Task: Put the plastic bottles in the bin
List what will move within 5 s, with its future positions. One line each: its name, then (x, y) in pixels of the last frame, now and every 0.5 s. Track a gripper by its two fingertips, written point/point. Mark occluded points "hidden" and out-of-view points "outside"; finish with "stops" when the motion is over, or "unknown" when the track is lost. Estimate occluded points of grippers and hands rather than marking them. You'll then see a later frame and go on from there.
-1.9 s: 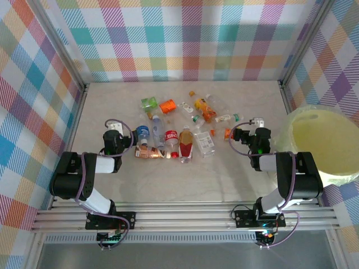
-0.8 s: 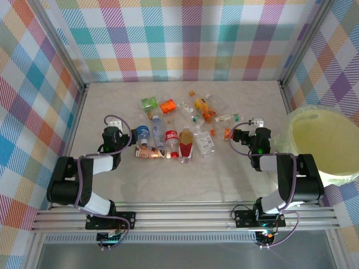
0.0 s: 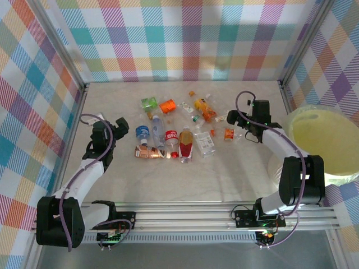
clear bottle with orange label and cap: (228, 134) (228, 134) (229, 132) (231, 129) (238, 118) (270, 99) (313, 101) (319, 132) (314, 128) hidden hidden
clear bottle with green cap: (225, 119) (225, 119) (227, 118) (229, 116) hidden (233, 115) stops
white bin with yellow liner: (317, 150) (317, 150) (317, 150) (317, 150) (317, 150) (317, 150) (317, 150) (317, 150) (318, 148) (317, 145) (315, 142)
robot's left gripper: (103, 131)/(120, 121) (108, 134)/(123, 122) (110, 135)/(124, 123) (114, 132)/(128, 121) (126, 124)/(141, 114) (130, 121)/(146, 112) (132, 120)/(147, 110) (133, 121)/(149, 112) (130, 123)/(146, 112) (129, 124)/(145, 114) (126, 126)/(142, 116)
robot's right gripper: (231, 116)/(248, 121) (219, 132)/(234, 126) (222, 141)/(232, 132) (224, 139)/(230, 134) (225, 119)/(233, 114) (263, 91)/(276, 90) (313, 96)/(327, 99) (318, 126)/(327, 134) (303, 120)/(311, 127) (295, 113)/(303, 121) (301, 112)/(314, 124)

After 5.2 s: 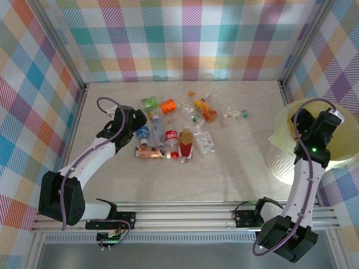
brown coffee bottle: (151, 152) (151, 152) (151, 152) (151, 152) (153, 146) (156, 138) (158, 130) (186, 117) (199, 117) (203, 117) (226, 106)
robot's left gripper: (123, 127)/(140, 116) (121, 139)/(139, 128) (132, 150)/(151, 143) (136, 157)/(148, 141) (138, 162)/(143, 146) (138, 161)/(141, 150) (145, 124)/(153, 117) (183, 100)/(190, 99) (198, 101)/(204, 102) (193, 96)/(206, 96) (172, 98)/(190, 93)
robot's right gripper: (303, 114)/(319, 129) (271, 94)/(294, 102) (231, 93)/(249, 92) (226, 99)/(244, 96) (229, 102)/(248, 99) (228, 103)/(246, 99) (220, 108)/(234, 102) (200, 121)/(209, 112) (192, 118)/(197, 114) (193, 117)/(198, 114) (211, 111)/(220, 109)

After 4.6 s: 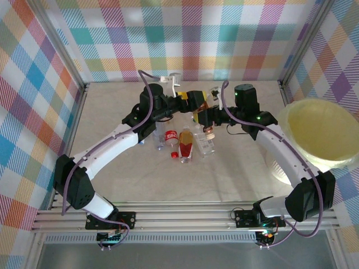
brown coffee bottle: (204, 117) (231, 103) (273, 95) (315, 105) (321, 122) hidden hidden hidden hidden (306, 155) (306, 155)
robot's left gripper: (191, 94)/(205, 94) (167, 98)/(185, 92) (151, 106)/(170, 98) (150, 107)/(168, 97) (149, 112)/(168, 102) (137, 124)/(154, 113) (134, 126)/(150, 114) (127, 134)/(143, 122) (123, 140)/(140, 130) (129, 137)/(146, 132) (133, 132)/(148, 130)
robot's right gripper: (195, 117)/(200, 114) (217, 108)/(226, 105) (265, 89)/(279, 87) (322, 101)/(337, 106) (318, 119)/(330, 126) (313, 116)/(332, 128) (304, 109)/(327, 122) (258, 96)/(280, 100) (230, 97)/(248, 98) (225, 99)/(244, 99) (227, 99)/(247, 99)

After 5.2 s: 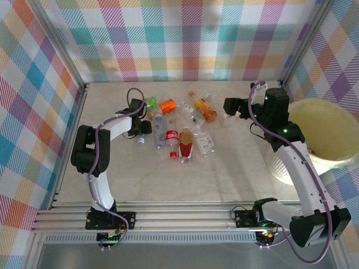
water bottle with blue label: (142, 129) (145, 124) (156, 119) (182, 116) (200, 115) (206, 114) (211, 114) (220, 112) (252, 105) (305, 104) (336, 118)
robot's left gripper: (136, 132)/(147, 130) (134, 134)/(145, 132) (151, 117)/(162, 117) (182, 113)/(192, 115) (203, 117)/(211, 121) (210, 115)/(217, 119) (213, 115)/(219, 119) (214, 114)/(222, 119) (193, 108)/(209, 112) (186, 108)/(204, 109) (183, 111)/(201, 109)
robot's right gripper: (227, 100)/(246, 100) (226, 102)/(245, 102) (225, 102)/(243, 102) (215, 98)/(229, 100) (211, 97)/(223, 99) (207, 101)/(214, 102) (209, 101)/(214, 102) (213, 98)/(220, 100) (246, 89)/(260, 87) (302, 83)/(321, 83) (337, 108)/(355, 112)

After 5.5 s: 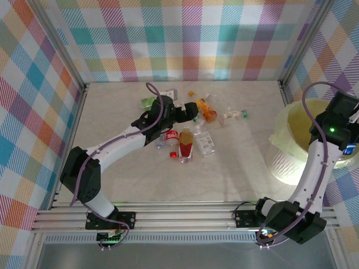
clear square bottle with white label: (204, 142) (204, 142) (204, 142) (204, 142) (204, 142) (204, 142) (204, 142) (205, 138) (211, 123) (243, 111) (281, 101)
robot's left gripper: (177, 110)/(195, 107) (174, 113)/(191, 109) (164, 115)/(181, 109) (149, 121)/(167, 112) (145, 124)/(163, 114) (143, 127)/(161, 117) (142, 130)/(160, 119) (147, 130)/(165, 120) (162, 122)/(179, 115) (180, 113)/(199, 110) (178, 114)/(197, 111)
robot's right gripper: (348, 124)/outside (337, 125)/outside (302, 99)/(331, 107) (247, 88)/(272, 90) (206, 112)/(225, 110) (197, 138)/(215, 133) (197, 148)/(214, 142) (200, 145)/(214, 140) (203, 127)/(218, 123) (212, 109)/(230, 104) (243, 92)/(264, 88)

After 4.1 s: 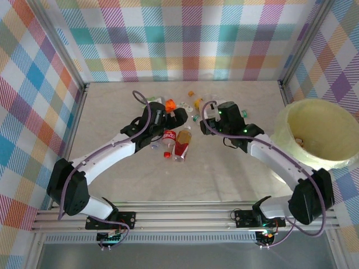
clear square bottle with white label: (212, 119) (250, 109) (289, 99) (327, 90) hidden hidden hidden hidden hidden hidden hidden
robot's left gripper: (167, 120)/(184, 114) (180, 113)/(198, 110) (178, 113)/(197, 110) (176, 113)/(196, 110) (175, 113)/(195, 110) (173, 116)/(193, 113) (168, 115)/(188, 112) (159, 124)/(179, 119) (139, 135)/(159, 129) (138, 137)/(156, 135) (144, 138)/(160, 137)
robot's right gripper: (204, 123)/(220, 119) (216, 105)/(235, 100) (256, 89)/(279, 87) (310, 92)/(335, 99) (320, 120)/(341, 131) (315, 129)/(337, 142) (315, 122)/(340, 137) (288, 102)/(312, 114) (244, 94)/(262, 99) (239, 95)/(256, 100) (239, 95)/(256, 99)

